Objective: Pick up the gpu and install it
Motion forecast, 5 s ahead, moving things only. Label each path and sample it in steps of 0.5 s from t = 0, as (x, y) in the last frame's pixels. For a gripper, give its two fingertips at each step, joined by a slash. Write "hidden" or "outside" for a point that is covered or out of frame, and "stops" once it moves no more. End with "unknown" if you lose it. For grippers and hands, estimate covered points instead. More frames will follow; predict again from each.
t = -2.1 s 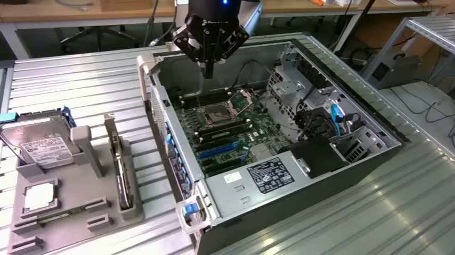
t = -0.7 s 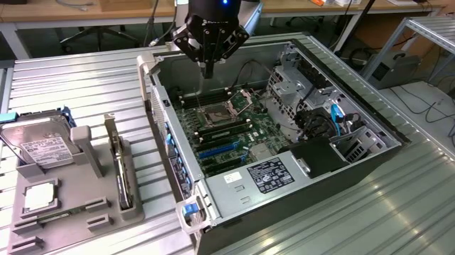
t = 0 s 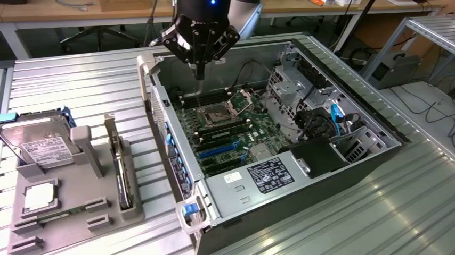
black two-finger gripper: (198, 79)/(202, 79) (189, 81)/(193, 81) (178, 82)/(182, 82) (159, 85)/(163, 85) (146, 87)/(151, 87) (135, 90)/(140, 90) (122, 92)/(127, 91) (110, 94)/(115, 93) (102, 96)/(107, 95) (99, 96)/(104, 95) (96, 97)/(102, 96)

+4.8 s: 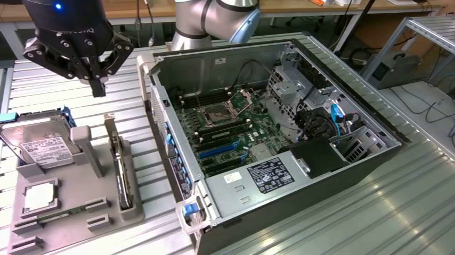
black two-finger gripper: (97, 96)/(102, 96) (96, 97)/(102, 96) (95, 101)/(101, 100) (95, 107)/(101, 106) (96, 113)/(102, 113) (96, 117)/(101, 116) (95, 120)/(101, 119) (95, 123)/(101, 122) (94, 126)/(100, 125) (92, 127)/(102, 126) (89, 127)/(105, 125)

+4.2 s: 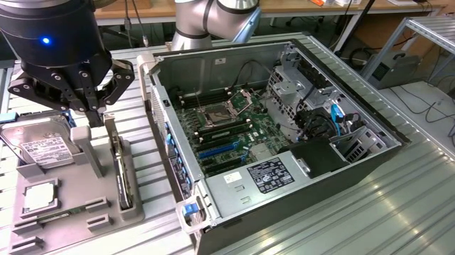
black two-finger gripper: (94, 127)/(100, 126) (91, 127)/(103, 125) (88, 128)/(106, 124) (85, 128)/(109, 123) (84, 129)/(111, 123) (85, 134)/(112, 128) (87, 138)/(113, 133) (89, 143)/(114, 137) (91, 148)/(116, 143) (94, 154)/(118, 148) (96, 157)/(120, 151)

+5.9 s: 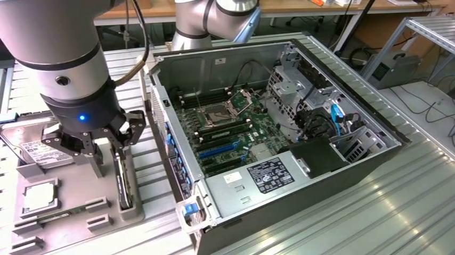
black two-finger gripper: (100, 164)/(122, 159) (101, 166)/(123, 160) (101, 166)/(124, 161) (101, 166)/(124, 161) (102, 167)/(124, 162) (103, 168)/(125, 162) (103, 169)/(125, 163) (104, 170)/(126, 164) (104, 171)/(127, 165) stops

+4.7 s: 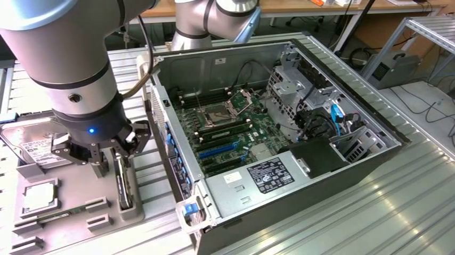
black two-finger gripper: (105, 171)/(127, 166) (106, 174)/(128, 168) (107, 175)/(129, 170) (108, 177)/(130, 172) (109, 179)/(131, 174) (110, 181)/(132, 175) stops

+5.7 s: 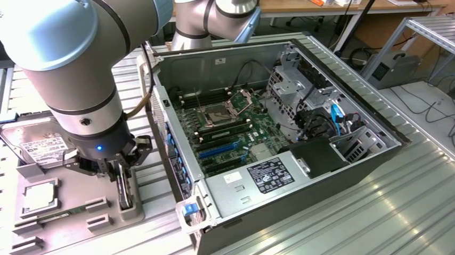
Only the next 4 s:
graphics card: (120, 169) (120, 169) (120, 169) (119, 169) (119, 168) (119, 168) (119, 167) (118, 164) (116, 159)
black two-finger gripper: (114, 181)/(129, 178) (114, 181)/(128, 178) (115, 181)/(128, 178) (115, 181)/(127, 178) (115, 181)/(127, 178) (115, 180)/(127, 177) (115, 179)/(127, 176) (113, 175)/(125, 172) (110, 169)/(123, 167)

